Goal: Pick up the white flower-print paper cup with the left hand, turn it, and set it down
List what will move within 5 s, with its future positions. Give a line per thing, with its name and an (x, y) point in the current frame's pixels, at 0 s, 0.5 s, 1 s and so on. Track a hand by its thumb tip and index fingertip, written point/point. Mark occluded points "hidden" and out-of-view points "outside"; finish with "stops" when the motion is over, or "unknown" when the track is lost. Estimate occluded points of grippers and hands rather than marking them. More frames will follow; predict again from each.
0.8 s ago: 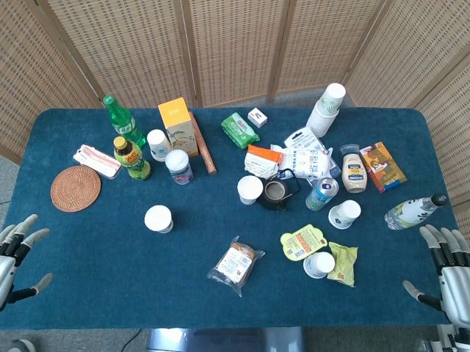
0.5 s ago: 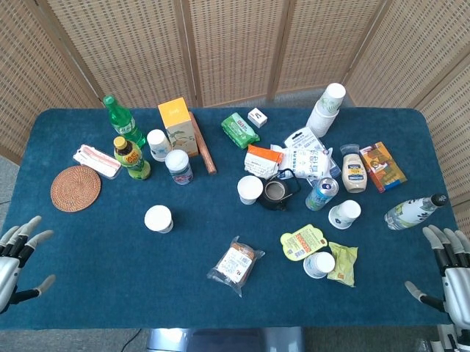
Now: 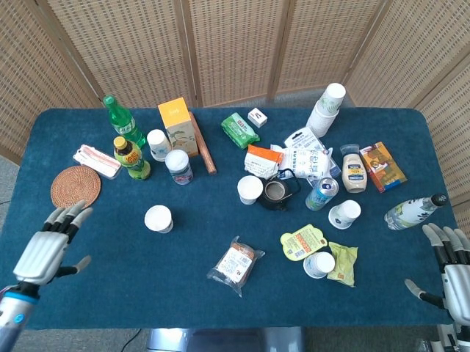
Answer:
white flower-print paper cup: (159, 219) (159, 219) (159, 219) (159, 220) (165, 224) (158, 226) (148, 228) (141, 227) stops
left robot hand: (90, 257)/(92, 209) (141, 241)/(150, 197) (160, 235)/(169, 193) (163, 235)/(172, 197) (168, 236)/(174, 198) (158, 236)/(161, 209) (148, 238)/(148, 214) (136, 244)/(140, 208) (145, 245)/(154, 206) (153, 244)/(163, 204) (153, 242)/(162, 206)
right robot hand: (406, 280)/(424, 226) (408, 282)/(425, 227) (413, 280)/(434, 226) (415, 279)/(437, 225) (414, 279)/(435, 225) (412, 279)/(434, 225) (412, 279)/(433, 225) (411, 280)/(432, 226) (412, 280)/(433, 225) (413, 280)/(435, 225) (415, 279)/(437, 225)

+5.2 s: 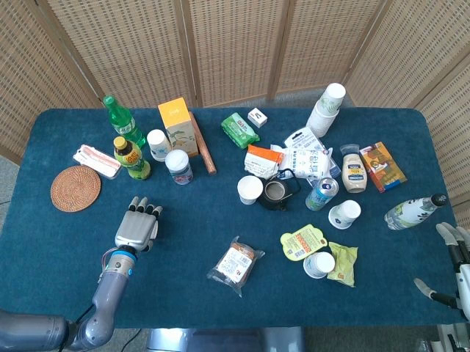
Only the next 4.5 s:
white flower-print paper cup: (140, 227) (142, 227) (147, 226) (151, 225) (152, 224) (148, 227) (144, 230) stops
left robot hand: (152, 241)/(161, 208) (153, 240)/(160, 210) (156, 238)/(160, 209) (158, 235)/(160, 205) (158, 234)/(157, 204) (155, 235)/(154, 205) (148, 239)/(148, 209) (135, 243)/(135, 209) (80, 255)/(82, 216) (32, 265)/(27, 225)
right robot hand: (415, 279)/(437, 225) (414, 280)/(435, 225) (412, 281)/(432, 226) (410, 281)/(430, 227) (410, 281)/(430, 227) (410, 281)/(430, 227) (410, 281)/(430, 227) (409, 282)/(428, 227) stops

